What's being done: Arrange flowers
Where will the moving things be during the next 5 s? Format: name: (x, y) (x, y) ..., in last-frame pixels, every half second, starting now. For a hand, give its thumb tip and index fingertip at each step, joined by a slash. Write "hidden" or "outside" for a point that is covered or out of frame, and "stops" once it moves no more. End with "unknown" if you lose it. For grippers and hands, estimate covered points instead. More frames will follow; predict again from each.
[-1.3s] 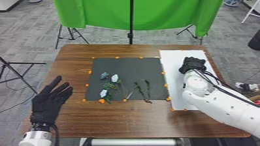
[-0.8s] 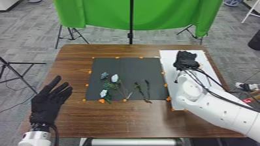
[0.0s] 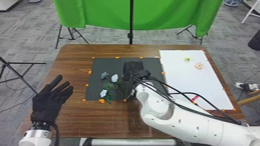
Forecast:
pink flower head: (199, 66) (199, 66) (199, 66) (199, 66) (199, 66) hidden hidden hidden hidden hidden (145, 80)
right hand: (124, 79)/(126, 76) (126, 84)/(126, 80) (137, 71)/(141, 63) (177, 64)/(179, 58) (197, 64)/(199, 60) (193, 70)/(195, 66) (180, 69)/(183, 65) (150, 69)/(152, 66) (138, 78)/(141, 75) (139, 82)/(143, 78) (141, 71)/(147, 64)

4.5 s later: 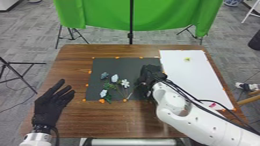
yellow flower head: (187, 60) (187, 60) (187, 60) (187, 60) hidden hidden (180, 57) hidden hidden (153, 93) (153, 93)
right hand: (139, 82)/(143, 78) (141, 71)/(147, 64) (167, 64)/(170, 59) (188, 59)/(189, 55) (186, 63)/(186, 60) (187, 61)/(188, 58) (182, 59)/(184, 55) (166, 74)/(168, 69) (150, 92)/(152, 87) (150, 82)/(155, 76) (168, 65)/(162, 55)

